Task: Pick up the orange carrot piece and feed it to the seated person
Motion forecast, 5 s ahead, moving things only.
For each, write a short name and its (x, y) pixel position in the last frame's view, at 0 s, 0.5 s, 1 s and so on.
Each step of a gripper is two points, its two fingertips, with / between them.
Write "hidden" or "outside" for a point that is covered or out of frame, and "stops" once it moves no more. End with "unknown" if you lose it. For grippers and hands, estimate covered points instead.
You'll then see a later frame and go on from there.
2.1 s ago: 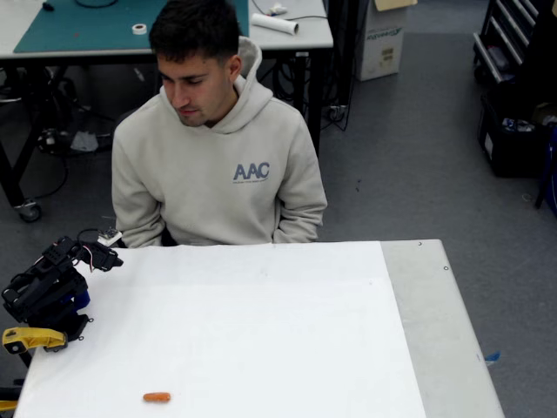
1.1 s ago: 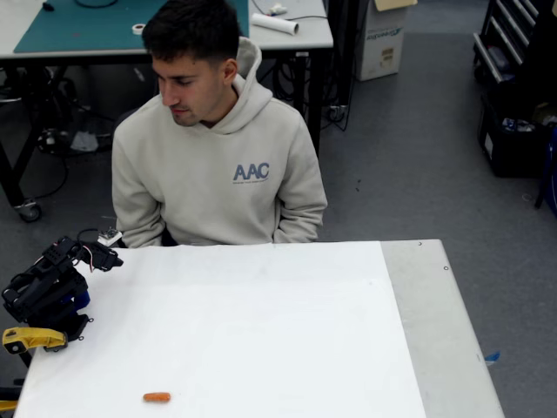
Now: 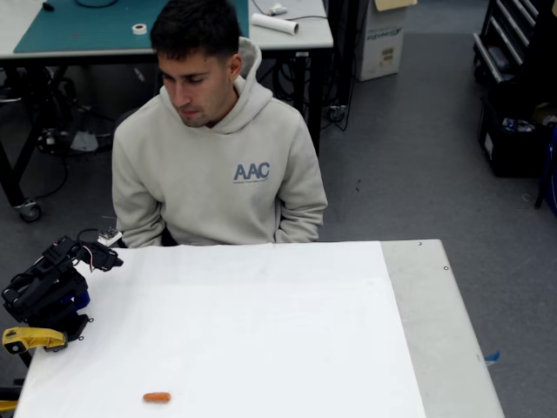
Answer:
gripper: (123, 264)/(123, 264) (123, 264)/(123, 264) (123, 264)/(123, 264) (132, 255)/(132, 255) (160, 274)/(160, 274) (184, 303)/(184, 303) (182, 332)/(182, 332) (181, 359)/(181, 359) (177, 373)/(177, 373) (170, 378)/(170, 378) (159, 388)/(159, 388)

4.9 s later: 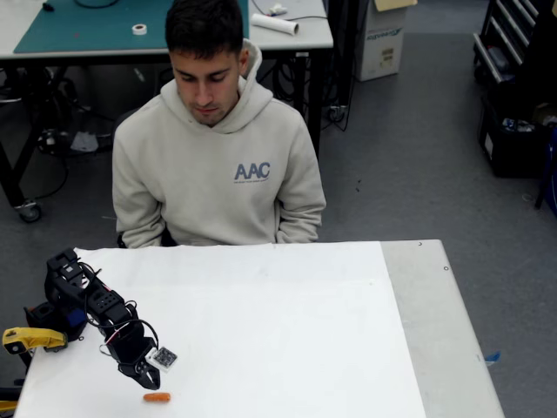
orange carrot piece: (157, 397) (157, 397) (157, 397) (157, 397) (157, 397) (157, 397) (157, 396) (162, 390) (171, 381) (197, 339) (228, 265)
gripper: (159, 388)/(159, 388) (159, 392)/(159, 392) (166, 386)/(162, 393) (163, 385)/(154, 402) (156, 391)/(147, 405) (155, 392)/(147, 406) (152, 395)/(147, 406) (152, 394)/(150, 399) (161, 387)/(160, 391) (194, 348)/(195, 348) (232, 274)/(233, 271)

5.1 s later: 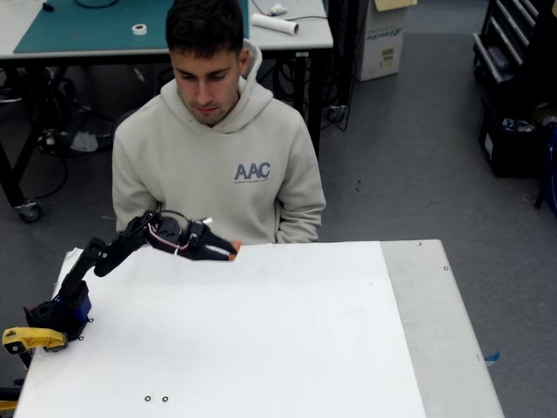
orange carrot piece: (234, 250) (229, 216) (225, 183) (219, 155) (211, 135) (208, 125) (209, 126) (208, 123) (209, 120) stops
gripper: (236, 255)/(237, 252) (241, 210)/(241, 207) (232, 186)/(233, 182) (224, 150)/(224, 147) (219, 132)/(218, 130) (216, 128)/(214, 126) (217, 129)/(215, 127) (216, 127)/(212, 122) (218, 129)/(212, 122) (220, 132)/(219, 132) (233, 147)/(233, 147)

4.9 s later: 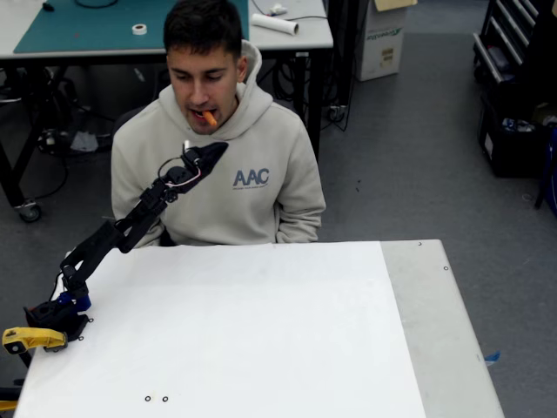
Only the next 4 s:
gripper: (228, 141)/(228, 141) (228, 162)/(228, 162) (190, 168)/(190, 168) (144, 160)/(145, 160) (120, 172)/(120, 172) (125, 183)/(125, 183) (143, 216)/(143, 216) (135, 252)/(136, 252) (124, 267)/(124, 267)

